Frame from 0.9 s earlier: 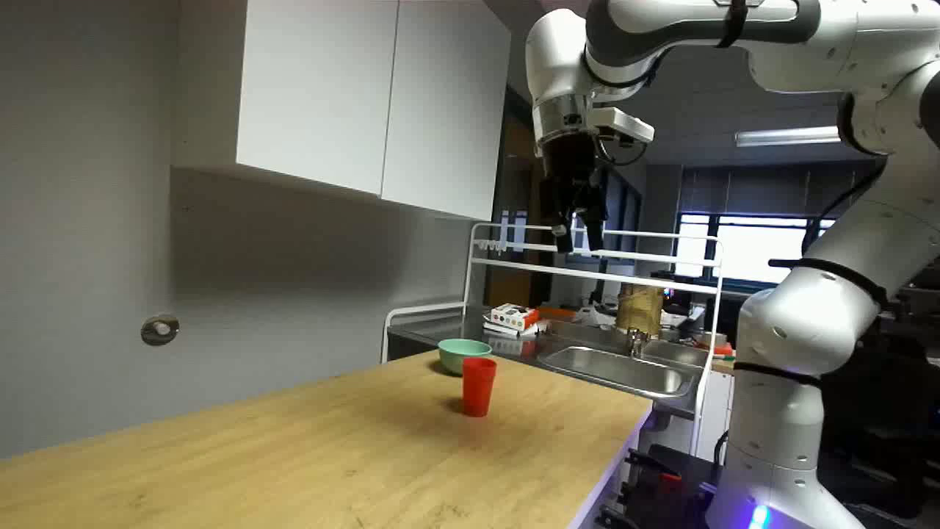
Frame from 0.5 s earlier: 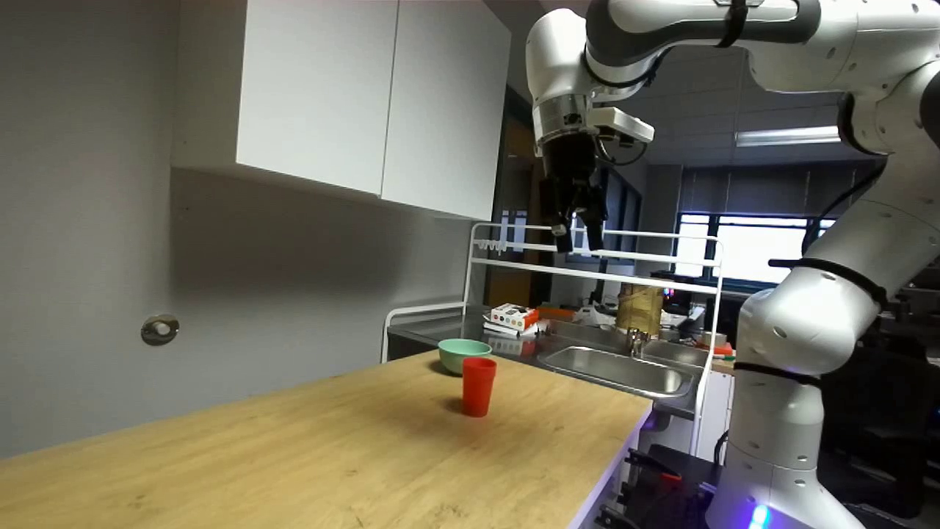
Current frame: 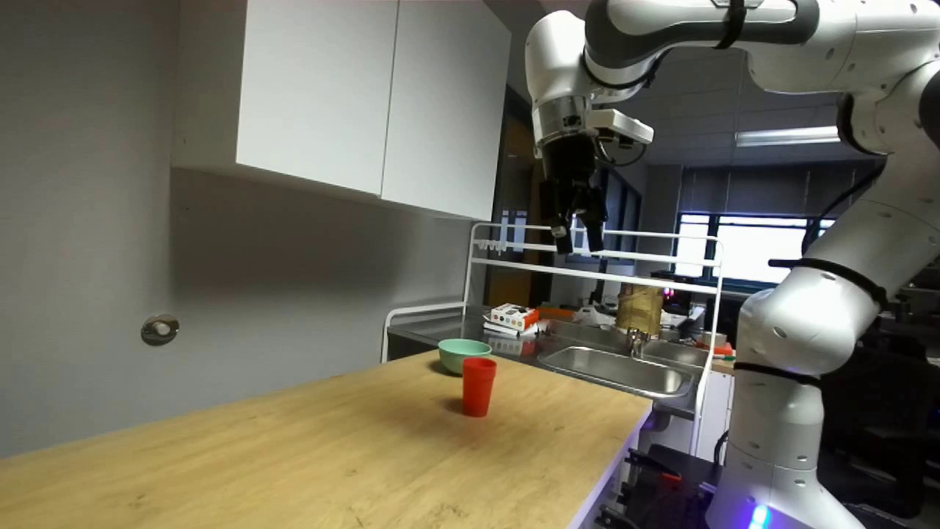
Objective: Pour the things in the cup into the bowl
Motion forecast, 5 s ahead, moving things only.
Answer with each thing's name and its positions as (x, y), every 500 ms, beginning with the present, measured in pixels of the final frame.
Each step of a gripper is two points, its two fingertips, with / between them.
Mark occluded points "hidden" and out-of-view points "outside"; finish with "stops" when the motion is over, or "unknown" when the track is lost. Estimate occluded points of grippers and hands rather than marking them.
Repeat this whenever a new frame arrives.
red plastic cup: (477, 386) (477, 386) (477, 386) (477, 386) (477, 386) (477, 386) (476, 386) (473, 385) (468, 379) (460, 350) (458, 320)
gripper: (593, 249)/(564, 251) (563, 263)/(533, 263) (530, 289)/(501, 287) (514, 315)/(488, 313) (500, 339)/(475, 339) (488, 358)/(464, 359) (475, 362)/(451, 364) (469, 367)/(454, 368) (462, 361)/(461, 361) (457, 334)/(456, 334) (456, 295)/(455, 295)

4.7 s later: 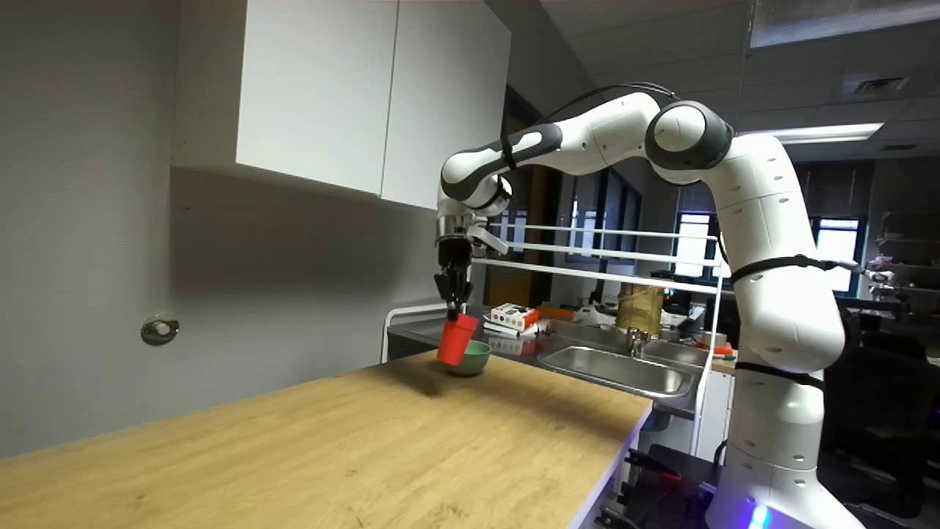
red plastic cup: (457, 338) (458, 311) (459, 290) (451, 302) (446, 309) (444, 288) (439, 277) (435, 268) (441, 270) (442, 280) (440, 292)
gripper: (456, 319)/(455, 319) (460, 286)/(459, 285) (466, 272)/(465, 271) (456, 288)/(456, 287) (454, 293)/(453, 292) (455, 276)/(455, 274) (450, 266)/(450, 264) (447, 258)/(448, 257) (452, 262)/(452, 260) (453, 270)/(453, 269) (450, 287)/(451, 285)

